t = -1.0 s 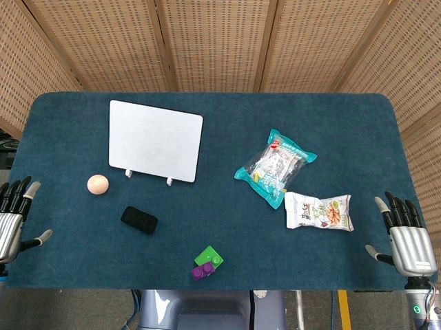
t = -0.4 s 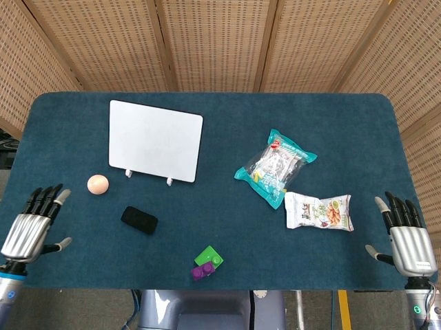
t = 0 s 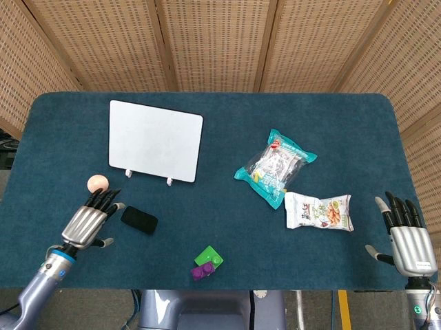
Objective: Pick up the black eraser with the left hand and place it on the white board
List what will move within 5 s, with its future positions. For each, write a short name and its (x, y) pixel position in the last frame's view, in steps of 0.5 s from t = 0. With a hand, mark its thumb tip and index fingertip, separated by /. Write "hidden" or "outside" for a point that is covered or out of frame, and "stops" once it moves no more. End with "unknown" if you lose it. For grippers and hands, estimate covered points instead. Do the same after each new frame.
black eraser: (139, 220) (139, 220) (136, 222) (132, 183) (135, 152) (134, 139) stops
left robot hand: (112, 240)/(124, 206) (134, 232)/(145, 203) (137, 235)/(145, 212) (135, 195)/(139, 173) (140, 164)/(139, 142) (141, 150)/(138, 129) (141, 152)/(139, 131) (143, 153)/(140, 133) (142, 150)/(140, 125) (143, 150)/(136, 112) (121, 153)/(113, 109)

